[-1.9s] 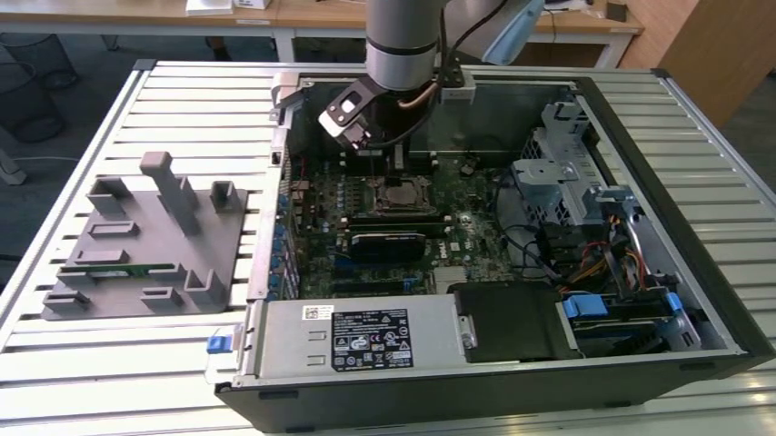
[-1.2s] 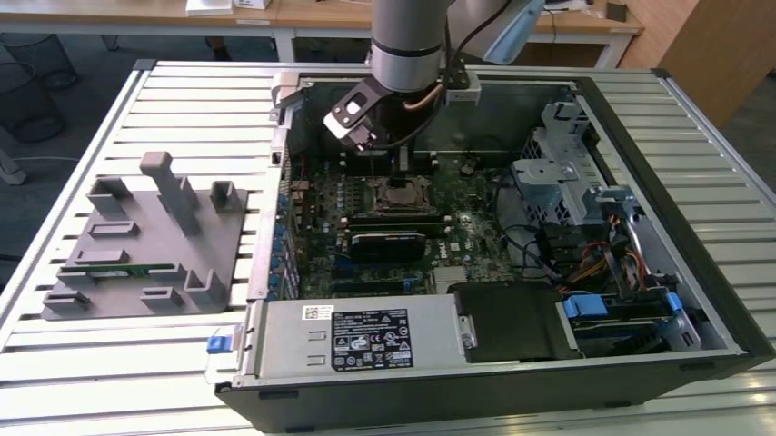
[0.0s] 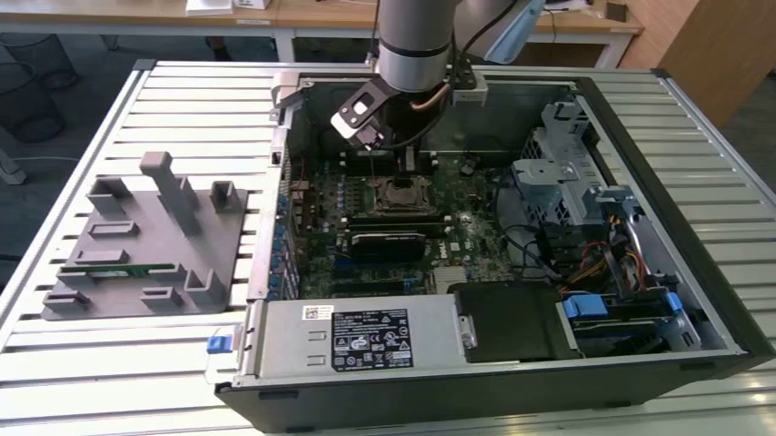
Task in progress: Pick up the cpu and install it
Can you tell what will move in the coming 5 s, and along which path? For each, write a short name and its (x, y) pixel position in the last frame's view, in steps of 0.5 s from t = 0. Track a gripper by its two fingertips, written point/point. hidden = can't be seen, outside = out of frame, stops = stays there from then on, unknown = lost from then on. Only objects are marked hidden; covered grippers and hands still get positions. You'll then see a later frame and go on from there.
gripper: (401, 192)/(401, 192) (402, 187)/(402, 187) (402, 179)/(402, 179) (404, 169)/(403, 169) stops

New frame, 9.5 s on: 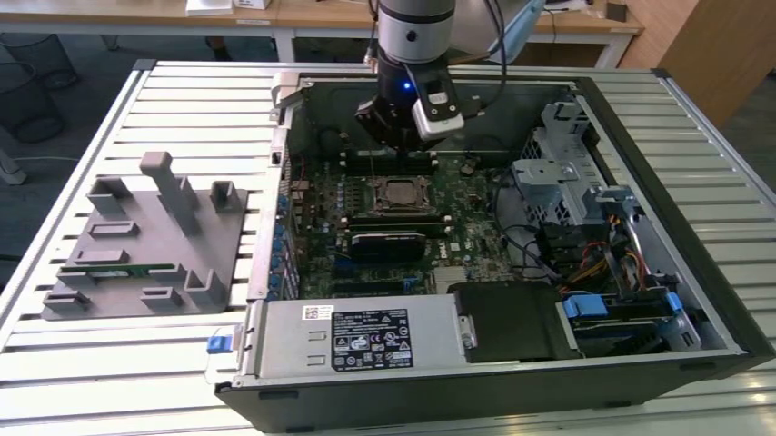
gripper: (401, 174)/(400, 174) (401, 174)/(400, 174) (400, 175)/(400, 175) (395, 176)/(395, 176) (383, 176)/(382, 176) (372, 176)/(372, 176) (366, 176)/(366, 176) (364, 173)/(364, 173) (363, 170)/(362, 170) stops

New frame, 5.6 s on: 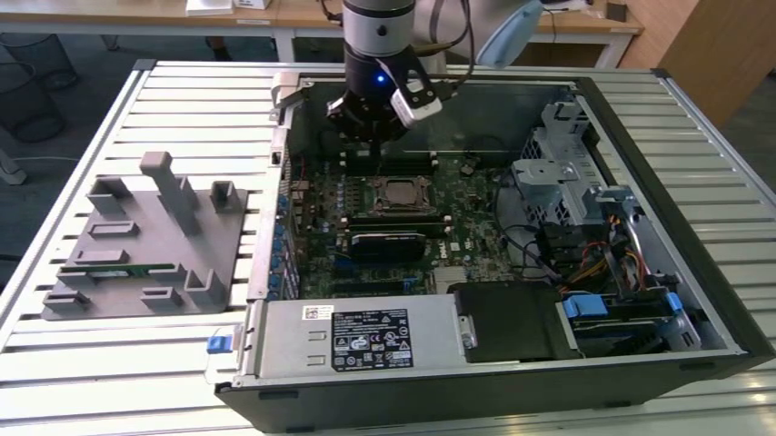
thin metal CPU socket lever: (381, 162) (390, 167) (395, 170) stops
gripper: (375, 166)/(375, 166) (381, 167)/(381, 167) (381, 165)/(381, 165) (383, 167)/(383, 167) (388, 167)/(387, 167) (389, 168)/(389, 168) (390, 171)/(390, 171) (392, 173)/(392, 173) (395, 174)/(395, 174) stops

